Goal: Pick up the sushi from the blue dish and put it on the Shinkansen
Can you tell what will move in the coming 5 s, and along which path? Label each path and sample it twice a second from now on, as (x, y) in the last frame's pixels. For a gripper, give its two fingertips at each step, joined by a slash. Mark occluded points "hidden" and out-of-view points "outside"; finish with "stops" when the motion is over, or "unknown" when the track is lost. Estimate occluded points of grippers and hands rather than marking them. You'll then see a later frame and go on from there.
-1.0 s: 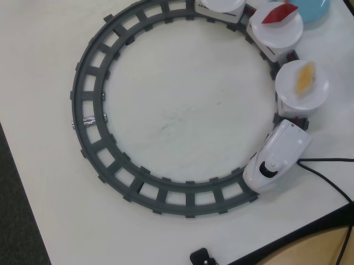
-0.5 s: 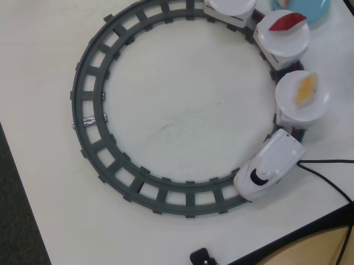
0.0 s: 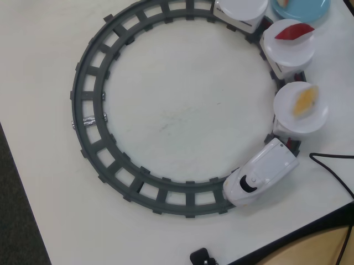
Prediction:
red and white octopus sushi: (283, 1) (283, 1) (283, 1) hidden hidden hidden hidden hidden hidden hidden (318, 70)
white Shinkansen toy locomotive: (261, 173) (251, 180) (241, 185) (229, 188) (218, 191) (206, 194) (193, 196) (181, 196) (170, 194) (159, 192) (148, 189)
yellow sushi: (306, 102) (304, 113) (301, 124) (295, 134) (289, 144) (283, 153) (275, 163) (267, 170) (256, 177) (246, 183) (235, 188)
red tuna sushi: (295, 32) (300, 43) (305, 52) (307, 64) (309, 75) (312, 87) (312, 99) (310, 110) (306, 122) (302, 133) (297, 145)
train car with white plate: (300, 109) (298, 120) (294, 130) (289, 140) (283, 149) (277, 158) (268, 167) (259, 174) (249, 180) (238, 185) (227, 191)
train car with white plate: (288, 47) (293, 56) (297, 66) (299, 76) (301, 86) (303, 97) (301, 107) (298, 117) (294, 128) (290, 138) (285, 148)
train car with white plate: (241, 7) (251, 12) (259, 17) (267, 23) (275, 30) (282, 38) (288, 45) (293, 54) (296, 64) (299, 74) (301, 84)
white robot gripper: outside outside outside outside outside (273, 1)/(287, 1) outside outside outside outside (306, 68)/(318, 72)

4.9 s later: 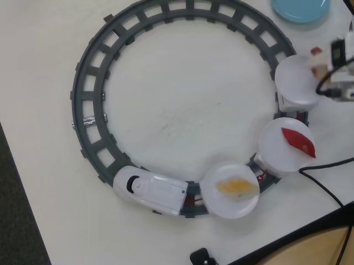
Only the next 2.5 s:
red and white octopus sushi: (320, 65) (309, 90) (306, 104) (304, 112) (301, 120) (297, 131)
white Shinkansen toy locomotive: (150, 190) (140, 186) (131, 181) (126, 176) (119, 170) (111, 163)
yellow sushi: (237, 188) (226, 192) (214, 195) (206, 196) (197, 197) (184, 197)
red tuna sushi: (299, 142) (292, 153) (285, 162) (280, 167) (272, 173) (262, 181)
train car with white plate: (230, 190) (218, 193) (206, 195) (199, 196) (190, 196) (177, 195)
train car with white plate: (287, 146) (279, 155) (272, 163) (267, 168) (260, 174) (249, 181)
train car with white plate: (301, 82) (301, 92) (301, 104) (300, 110) (298, 117) (295, 128)
white robot gripper: (308, 62)/(320, 67) (299, 91)/(310, 93) (295, 108)/(307, 107) (319, 72)/(335, 83) (334, 50)/(352, 69) outside

